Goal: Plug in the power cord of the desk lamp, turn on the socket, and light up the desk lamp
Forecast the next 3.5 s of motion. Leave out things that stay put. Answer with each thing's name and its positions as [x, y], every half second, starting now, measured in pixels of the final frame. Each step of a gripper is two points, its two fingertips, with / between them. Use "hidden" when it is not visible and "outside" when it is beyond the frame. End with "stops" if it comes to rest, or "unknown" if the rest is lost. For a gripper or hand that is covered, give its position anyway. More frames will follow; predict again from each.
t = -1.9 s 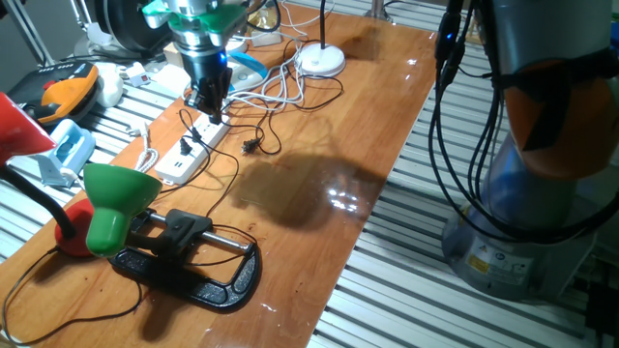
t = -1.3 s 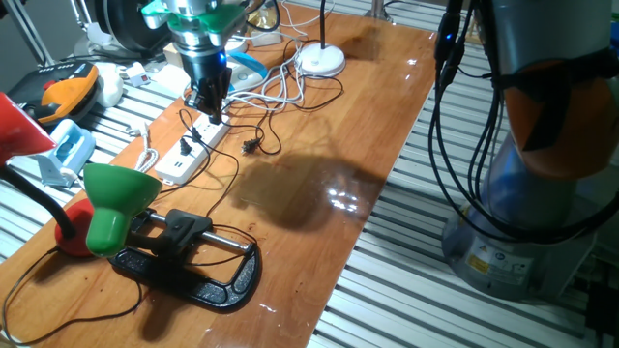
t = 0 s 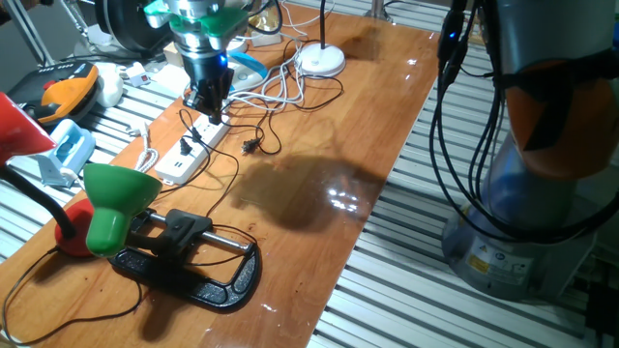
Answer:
gripper: [215, 120]/[215, 120] [228, 115]/[228, 115] [238, 111]/[238, 111] stops

